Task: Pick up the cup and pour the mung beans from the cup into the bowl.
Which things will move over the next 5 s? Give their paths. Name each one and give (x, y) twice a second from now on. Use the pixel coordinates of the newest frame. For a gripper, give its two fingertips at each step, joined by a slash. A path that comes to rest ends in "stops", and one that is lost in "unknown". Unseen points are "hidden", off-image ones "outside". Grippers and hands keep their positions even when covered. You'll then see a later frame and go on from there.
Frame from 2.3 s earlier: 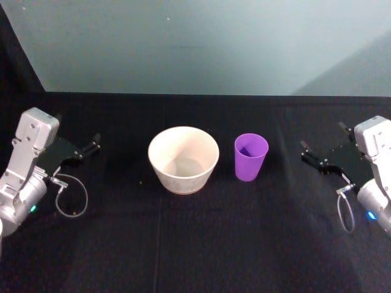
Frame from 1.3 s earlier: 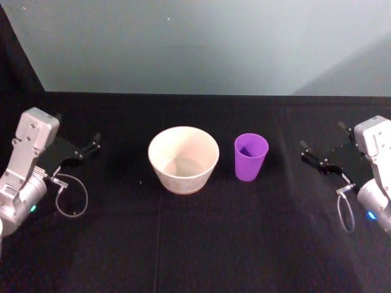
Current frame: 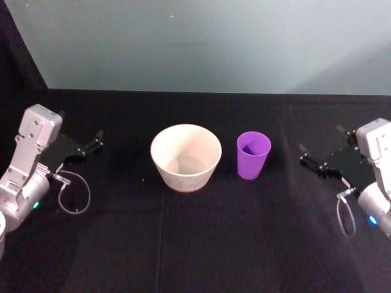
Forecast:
purple plastic cup: (251, 157) (251, 157) (251, 157) (251, 156) (250, 155) (249, 153) (255, 139) (262, 122) stops
robot's right gripper: (300, 147)/(335, 128) (267, 170)/(298, 151) (240, 167)/(270, 149) (230, 159)/(260, 142) (229, 154)/(259, 138) (231, 151)/(254, 139) (238, 136)/(261, 124) (245, 120)/(269, 107) stops

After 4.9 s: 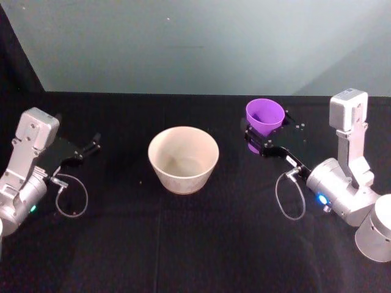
purple plastic cup: (263, 125) (263, 125) (264, 125) (266, 124) (266, 122) (266, 122) (265, 123) (259, 124) (237, 122) (215, 121) (209, 124)
robot's right gripper: (245, 119)/(269, 107) (245, 119)/(269, 107) (245, 119)/(269, 107) (245, 119)/(269, 107) (245, 119)/(269, 107) (245, 119)/(269, 107) (245, 119)/(269, 107) (240, 121)/(265, 105) (216, 124)/(236, 99) (201, 130)/(213, 101) (198, 135)/(203, 106)

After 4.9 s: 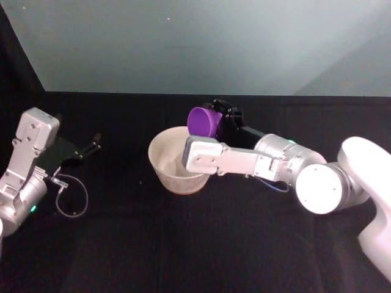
purple plastic cup: (208, 123) (210, 125) (207, 123) (208, 122) (209, 122) (206, 126) (206, 126) (205, 126) (204, 124) (207, 115) (228, 87)
green mung beans: hidden (203, 132) (198, 134) (195, 139) (191, 146) (188, 156) (187, 158) (186, 160) (185, 163) stops
robot's right gripper: (198, 135)/(204, 106) (198, 137)/(196, 109) (197, 138)/(191, 111) (199, 136)/(192, 110) (199, 135)/(193, 109) (196, 138)/(189, 113) (196, 138)/(189, 114) (197, 138)/(187, 115) (199, 137)/(184, 118) (200, 135)/(182, 118) (206, 97)/(220, 67)

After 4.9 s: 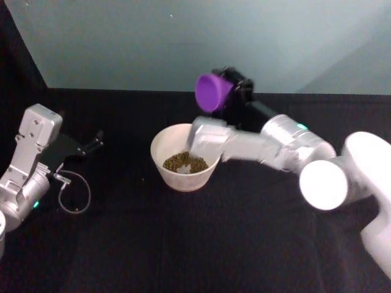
purple plastic cup: (218, 92) (262, 78) (267, 119) (261, 137) (260, 139) (259, 143) (258, 149) (255, 157) (255, 157) (255, 157) (257, 160)
robot's right gripper: (203, 108)/(208, 79) (243, 73)/(272, 60) (246, 115)/(271, 105) (243, 130)/(267, 120) (242, 130)/(267, 120) (242, 120)/(265, 109) (240, 145)/(262, 134) (238, 152)/(259, 141) (237, 152)/(259, 141) (234, 153)/(264, 139) (235, 142)/(266, 128)

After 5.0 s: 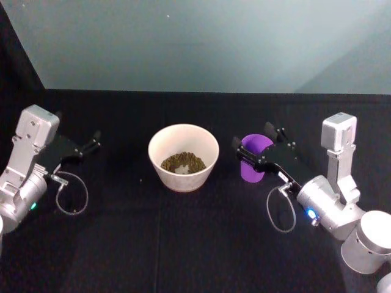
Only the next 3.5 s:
robot's right gripper: (235, 142)/(266, 128) (244, 127)/(277, 113) (280, 112)/(315, 99) (296, 127)/(332, 114) (289, 138)/(324, 127) stops

